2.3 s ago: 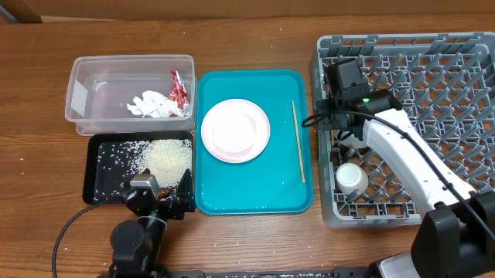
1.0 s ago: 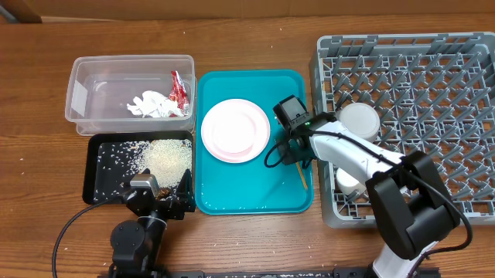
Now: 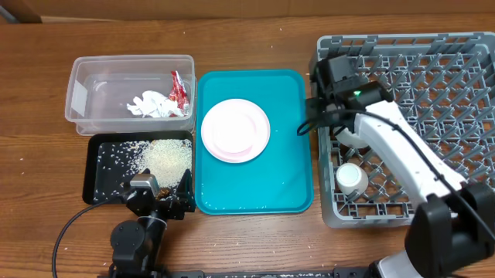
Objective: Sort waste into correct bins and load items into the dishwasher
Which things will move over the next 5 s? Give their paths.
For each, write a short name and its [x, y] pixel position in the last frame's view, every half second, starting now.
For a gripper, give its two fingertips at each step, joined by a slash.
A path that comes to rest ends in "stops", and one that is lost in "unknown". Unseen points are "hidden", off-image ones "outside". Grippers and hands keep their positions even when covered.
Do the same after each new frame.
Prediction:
small pink bowl: [234, 130] [234, 130] [250, 121] [415, 76] [441, 100] [408, 94] [430, 96] [434, 99] [449, 100] [439, 105] [411, 117]
robot's right gripper: [311, 113]/[328, 111] [244, 130]/[260, 129] [276, 122]/[277, 122] [444, 91]/[445, 91] [453, 113]/[453, 114] [422, 103]/[422, 103] [445, 103]/[445, 103] [430, 104]/[431, 104] [464, 107]/[464, 107] [442, 103]/[444, 103] [405, 101]/[423, 102]

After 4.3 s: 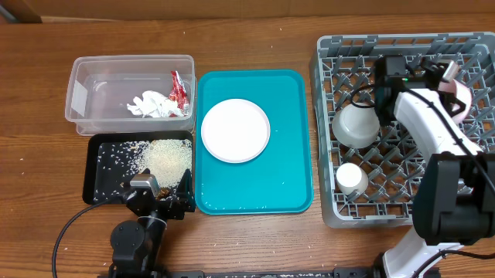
small pink bowl: [451, 100] [422, 112] [402, 120] [401, 121] [401, 121] [401, 121] hidden [401, 121] stops
pale pink plate: [235, 130] [235, 130] [235, 130] [235, 130] [235, 130] [241, 134] [374, 54] [478, 79] [464, 81] [450, 82] [435, 84]
robot's right gripper: [462, 106]/[462, 107] [425, 105]/[435, 106] [373, 93]/[398, 98] [268, 122]/[287, 124] [266, 135]/[273, 136] [275, 137]/[275, 137] [418, 81]/[418, 81] outside [471, 92]/[473, 92] [429, 80]/[460, 86] [309, 100]/[362, 92]

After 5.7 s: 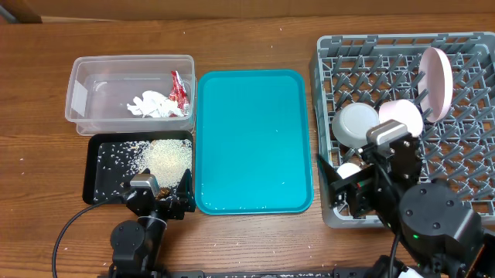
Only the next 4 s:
robot's right gripper: [319, 157]/[371, 133] [368, 128]/[419, 124] [371, 166]/[416, 163] [353, 157]/[393, 153] [349, 158]/[387, 153] stops

